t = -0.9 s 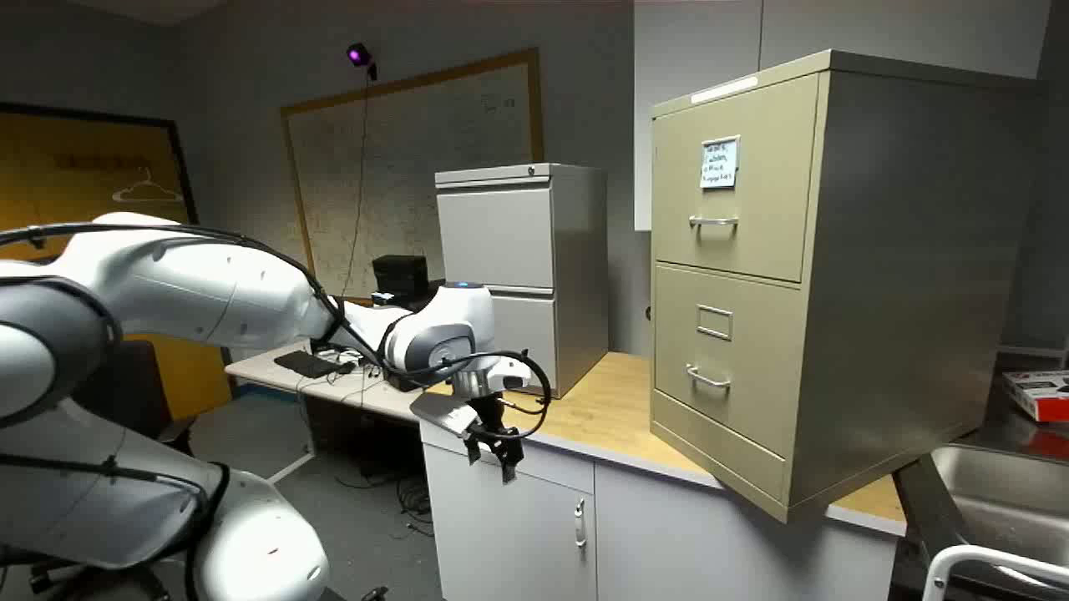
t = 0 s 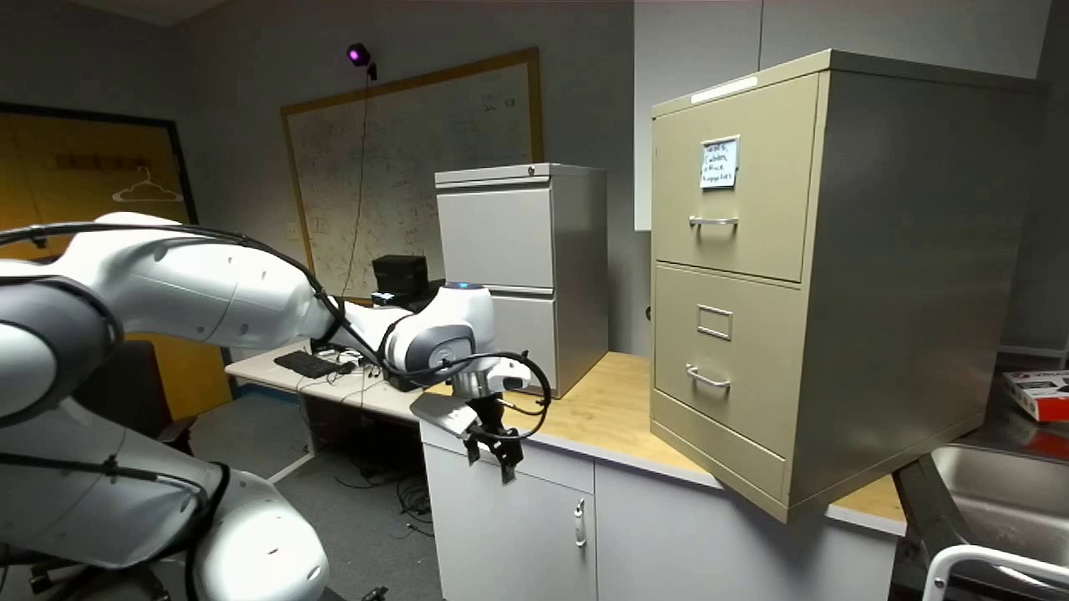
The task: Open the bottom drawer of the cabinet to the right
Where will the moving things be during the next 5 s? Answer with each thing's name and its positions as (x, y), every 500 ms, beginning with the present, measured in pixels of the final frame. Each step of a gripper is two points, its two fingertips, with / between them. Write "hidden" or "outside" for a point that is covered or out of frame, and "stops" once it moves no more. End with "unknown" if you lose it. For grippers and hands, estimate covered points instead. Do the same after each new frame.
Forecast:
gripper: (508, 479)/(476, 461) (528, 466)/(496, 447) (589, 415)/(557, 398) (634, 393)/(606, 367) (666, 387)/(645, 350) (699, 392)/(685, 350) (719, 399)/(706, 356) (716, 416)/(704, 374) (709, 405)/(704, 383) (707, 389)/(706, 386) (709, 390)/(707, 387)

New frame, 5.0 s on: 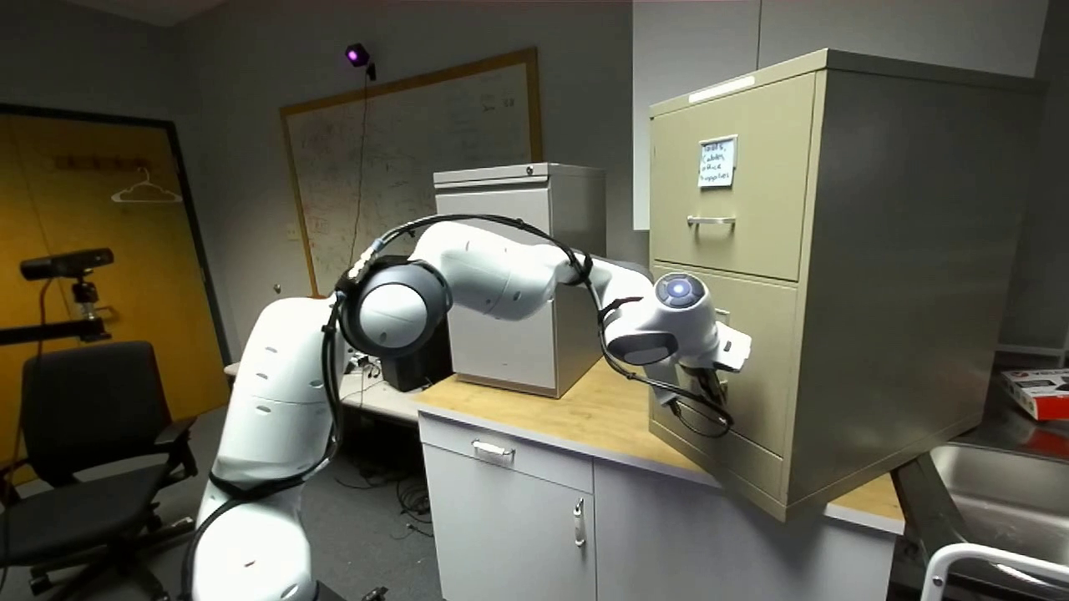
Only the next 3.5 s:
beige filing cabinet drawer: (722, 351) (714, 355) (700, 366) (680, 375) (659, 384) (647, 389) stops
gripper: (709, 390)/(707, 387) (694, 394)/(693, 392) (665, 404)/(663, 402) (628, 416)/(627, 413) (593, 429)/(591, 426) (587, 451)/(573, 428) (589, 459)/(568, 423) (571, 376)/(549, 351)

